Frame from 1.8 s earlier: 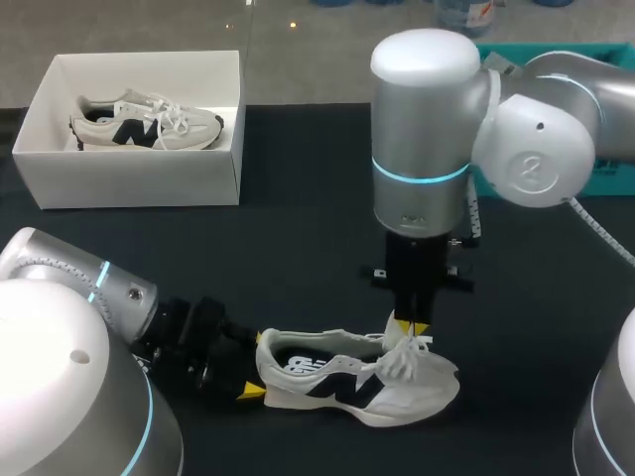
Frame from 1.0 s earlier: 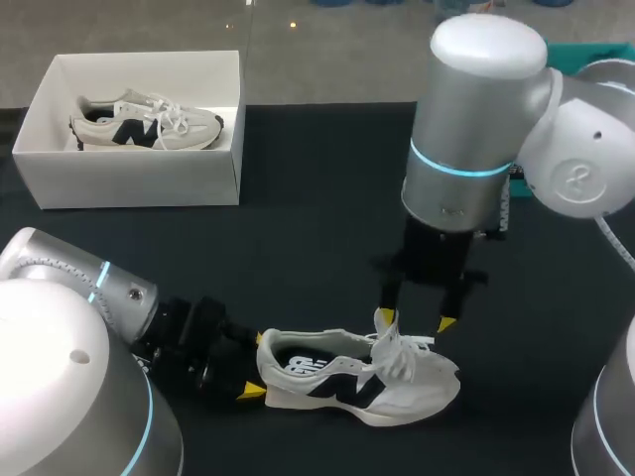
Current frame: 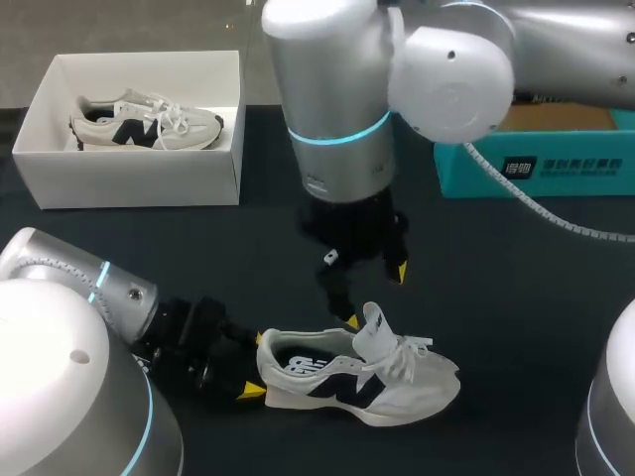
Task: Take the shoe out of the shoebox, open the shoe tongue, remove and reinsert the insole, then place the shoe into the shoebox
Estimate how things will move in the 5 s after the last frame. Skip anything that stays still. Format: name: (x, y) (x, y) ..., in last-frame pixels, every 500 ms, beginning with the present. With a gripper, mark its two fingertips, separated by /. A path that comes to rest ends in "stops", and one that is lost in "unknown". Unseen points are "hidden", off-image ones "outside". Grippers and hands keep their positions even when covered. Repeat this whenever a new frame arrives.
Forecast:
robot's right gripper: (355, 327)/(393, 285) (340, 315)/(359, 262) (344, 305)/(357, 259) (346, 303)/(358, 262) (346, 299)/(349, 293) (342, 314)/(342, 314) (335, 339)/(335, 339) (339, 349)/(339, 349) (339, 346)/(339, 346) (339, 350)/(340, 346) (334, 361)/(342, 343)

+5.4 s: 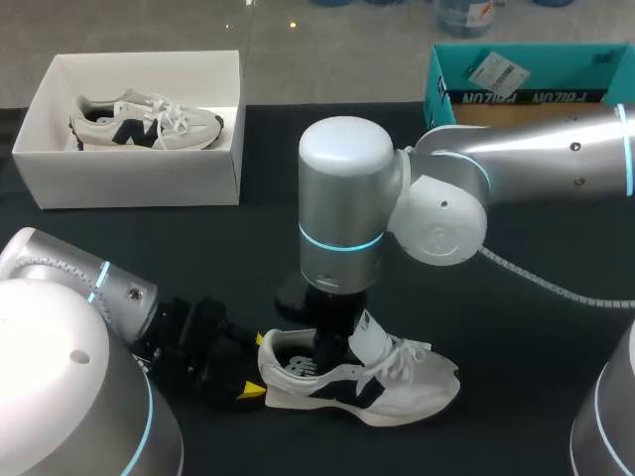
robot's right gripper: (330, 380)/(338, 361) (329, 380)/(331, 376) (328, 375)/(328, 375) (333, 358)/(333, 358) (339, 356)/(339, 356) (337, 360)/(342, 348) (337, 365)/(346, 341) (325, 381)/(332, 361) (326, 379)/(326, 377) (324, 376)/(324, 375) (327, 363)/(327, 363)

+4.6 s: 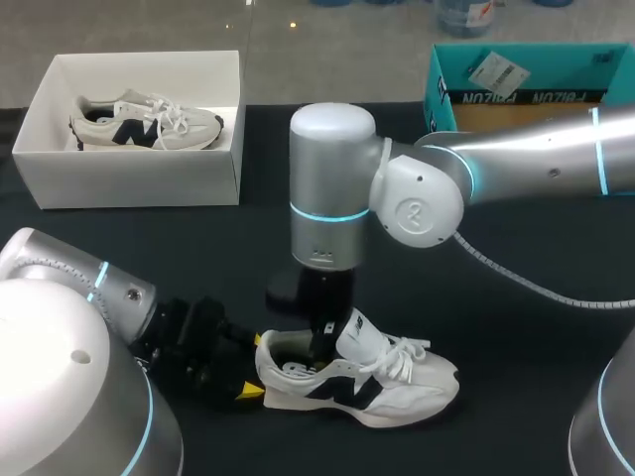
black insole with white logo: (351, 384) (352, 378) (356, 372) (355, 354) (341, 341) (327, 333) (320, 327) (320, 327) (310, 304) (310, 268) (320, 223)
robot's right gripper: (324, 374)/(324, 373) (328, 362)/(328, 361) (339, 355)/(339, 354) (344, 326)/(344, 325) (324, 309)/(324, 308) (303, 295)/(303, 294) (302, 289)/(303, 288) (302, 289)/(303, 288) (293, 272)/(294, 272) (295, 227)/(295, 227) (301, 166)/(302, 166)

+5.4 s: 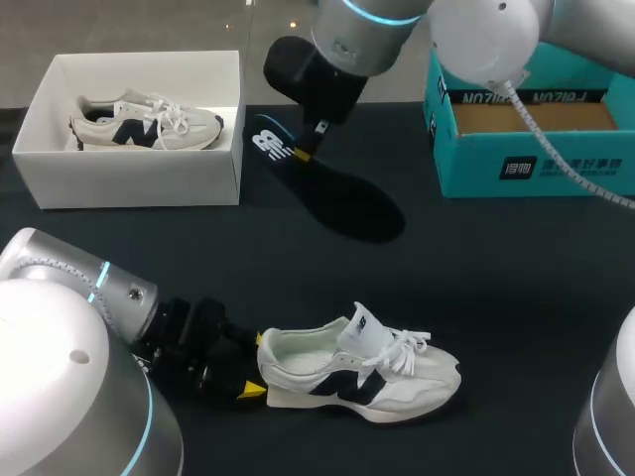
black insole with white logo: (329, 186) (330, 186) (327, 183) (316, 175) (323, 168) (338, 164) (338, 165) (338, 160) (338, 150) (352, 126) (376, 106)
robot's right gripper: (301, 156)/(302, 156) (301, 156)/(302, 156) (298, 152)/(299, 152) (292, 136)/(292, 136) (308, 127)/(308, 127) (326, 122)/(326, 122) (327, 124)/(327, 124) (326, 124)/(327, 123) (332, 107)/(333, 107) (348, 77)/(348, 77) (385, 54)/(385, 55)

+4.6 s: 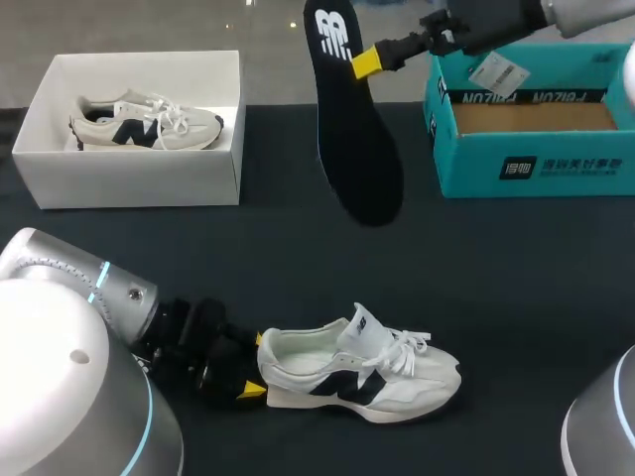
black insole with white logo: (355, 121) (381, 103) (380, 93) stops
robot's left gripper: (270, 358)/(263, 391) (270, 358)/(263, 391) (270, 358)/(263, 391) (270, 358)/(263, 391) (269, 358)/(263, 391) (261, 351)/(253, 399) (235, 340)/(223, 391) (220, 333)/(210, 386) (222, 317)/(207, 371) (227, 320)/(213, 377) (228, 320)/(213, 377)
robot's right gripper: (357, 70)/(357, 70) (387, 49)/(388, 49) (376, 33)/(377, 33) (377, 27)/(377, 27) stops

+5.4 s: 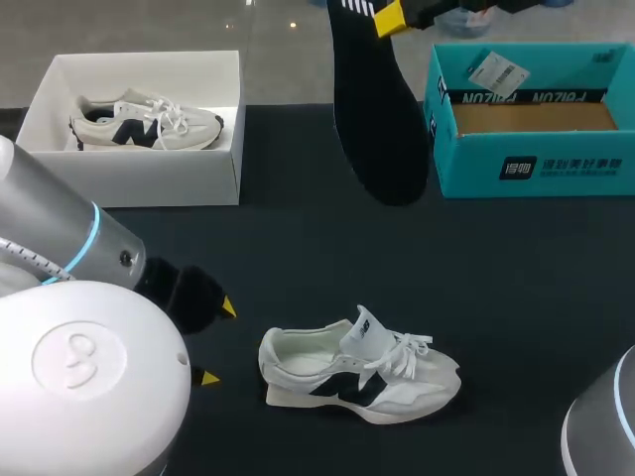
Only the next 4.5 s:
white sneaker with black logo: (361, 374) (361, 374) (361, 374) (361, 374) (361, 374) (361, 373) (360, 373) (359, 372) (356, 369) (343, 363)
robot's left gripper: (228, 320)/(214, 377) (228, 320)/(213, 377) (244, 311)/(230, 368) (287, 298)/(274, 354) (313, 303)/(303, 357) (318, 306)/(311, 355) (319, 317)/(312, 362) (318, 341)/(316, 351) (318, 336)/(317, 339) (325, 314)/(322, 317)

